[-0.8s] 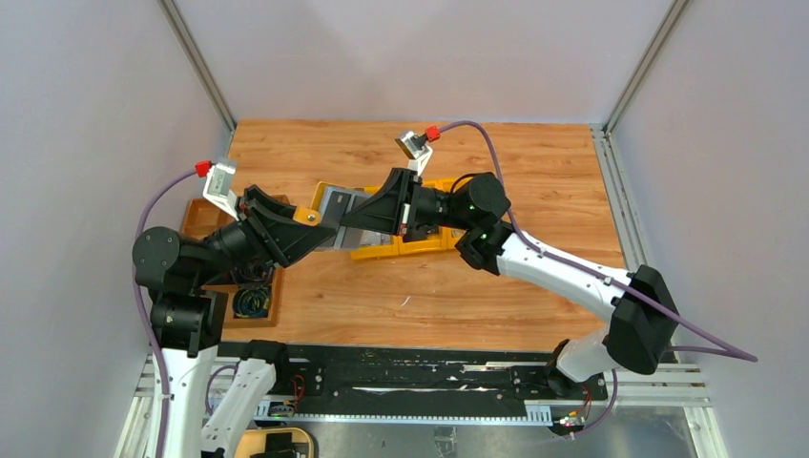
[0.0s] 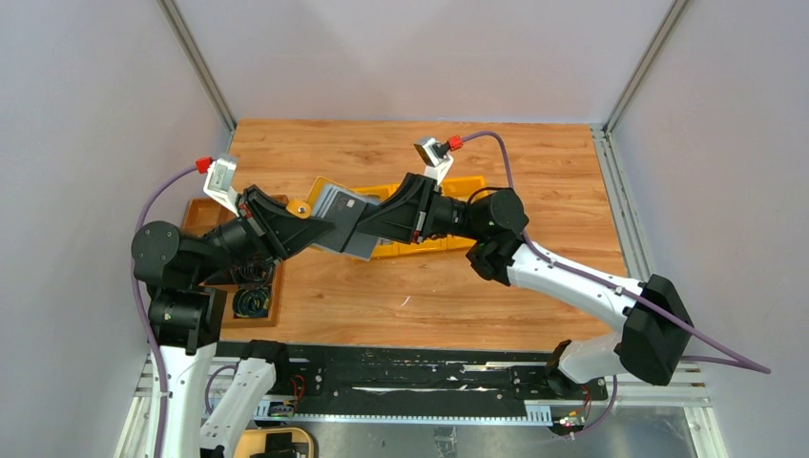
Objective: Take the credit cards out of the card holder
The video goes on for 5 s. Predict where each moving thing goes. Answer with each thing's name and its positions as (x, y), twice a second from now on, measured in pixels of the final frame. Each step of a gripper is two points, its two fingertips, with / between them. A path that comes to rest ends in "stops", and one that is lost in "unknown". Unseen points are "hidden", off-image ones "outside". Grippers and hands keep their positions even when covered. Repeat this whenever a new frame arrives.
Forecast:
grey and yellow card holder: (340, 219) (340, 220) (340, 221) (340, 221) (341, 223) (341, 221) (339, 216) (335, 206) (332, 198) (326, 192) (310, 197)
black credit card: (345, 223) (345, 224) (345, 225) (344, 225) (344, 227) (342, 225) (340, 220) (340, 212) (344, 209) (354, 207) (389, 190)
robot's left gripper: (334, 222)/(334, 223) (332, 220)/(333, 223) (332, 220)/(333, 221) (331, 218)/(331, 220) (329, 215)/(329, 217) (325, 212)/(326, 213) (324, 209)/(324, 210) (322, 198)/(323, 199) (319, 192)/(320, 192) (310, 186)/(311, 187) (295, 187)/(296, 188)
robot's right gripper: (357, 224)/(355, 221) (352, 219)/(352, 219) (360, 227)/(359, 226) (360, 224)/(360, 224) (360, 230)/(360, 230) (357, 229)/(357, 229) (353, 219)/(351, 218) (350, 209)/(350, 209) (355, 206)/(355, 206) (363, 207)/(363, 207) (406, 191)/(406, 191)

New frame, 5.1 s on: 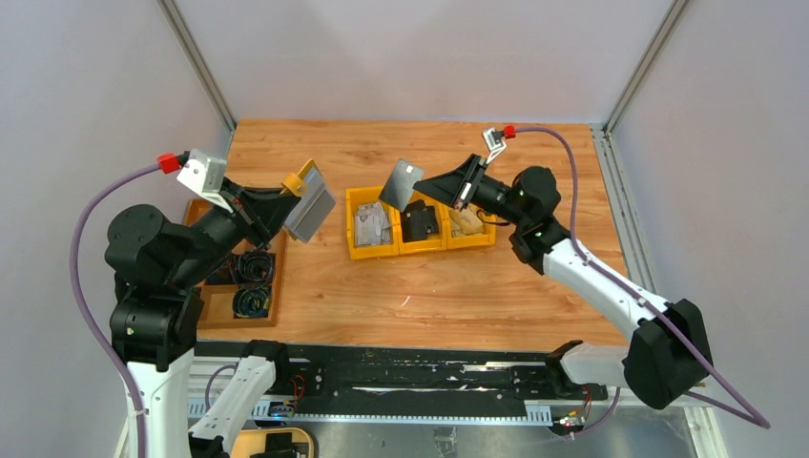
grey and yellow card holder: (307, 201) (315, 225) (324, 242) (334, 259) (353, 278) (375, 296) (362, 297) (352, 297) stops
black credit card: (401, 185) (422, 212) (421, 217) stops
robot's left gripper: (296, 193)/(298, 194) (307, 214)/(309, 215) (314, 226)/(315, 227) (329, 244)/(330, 245) (355, 260)/(355, 261) (390, 280)/(390, 281) (372, 264)/(373, 267) (348, 291)/(344, 308) (341, 277)/(340, 312) (302, 218)/(325, 240) (292, 222)/(323, 228)
robot's right gripper: (414, 186)/(414, 186) (428, 204)/(428, 204) (425, 208)/(425, 208) (422, 207)/(425, 207) (420, 190)/(432, 187) (437, 205)/(451, 202) (439, 198)/(455, 196) (440, 195)/(460, 193) (472, 189)/(501, 190) (538, 211)/(572, 220) (562, 231)/(593, 243)

